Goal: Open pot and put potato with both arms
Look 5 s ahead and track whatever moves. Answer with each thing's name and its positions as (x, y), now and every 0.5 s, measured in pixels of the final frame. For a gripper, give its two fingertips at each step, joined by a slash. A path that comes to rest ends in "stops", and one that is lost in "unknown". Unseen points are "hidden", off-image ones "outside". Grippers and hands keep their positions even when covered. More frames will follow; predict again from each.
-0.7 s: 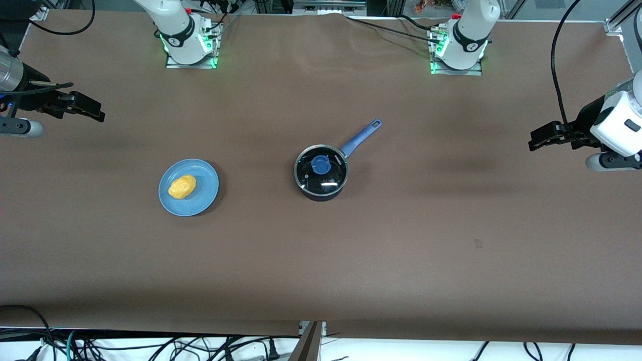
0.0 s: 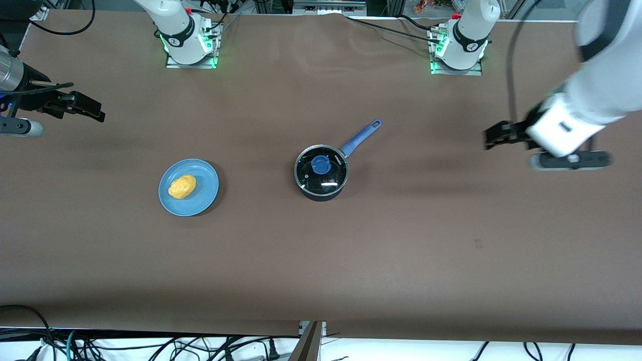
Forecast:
yellow potato: (182, 187) (182, 187) (182, 187) (182, 187) (182, 187) (183, 185) (186, 171) (258, 169) (321, 168) (324, 175) (327, 179)
glass lid with blue knob: (321, 169) (321, 169) (321, 169) (321, 169) (321, 169) (322, 173) (372, 194) (440, 203) (500, 211) stops
robot's left gripper: (480, 148)/(519, 147) (364, 170)/(396, 163) (314, 172)/(343, 165) (308, 170)/(335, 164) (312, 170)/(330, 166) (311, 173)/(329, 168) (368, 193)/(389, 193) (465, 209)/(484, 215) (497, 206)/(514, 213) (494, 204)/(520, 214) (497, 182)/(528, 189)
robot's right gripper: (65, 115)/(102, 118) (78, 119)/(114, 122) (127, 164)/(158, 170) (160, 178)/(181, 197) (171, 178)/(190, 195) (178, 182)/(191, 193) (176, 168)/(191, 181) (262, 156)/(273, 173) (317, 163)/(325, 178) (320, 167)/(330, 186) (307, 158)/(321, 181)

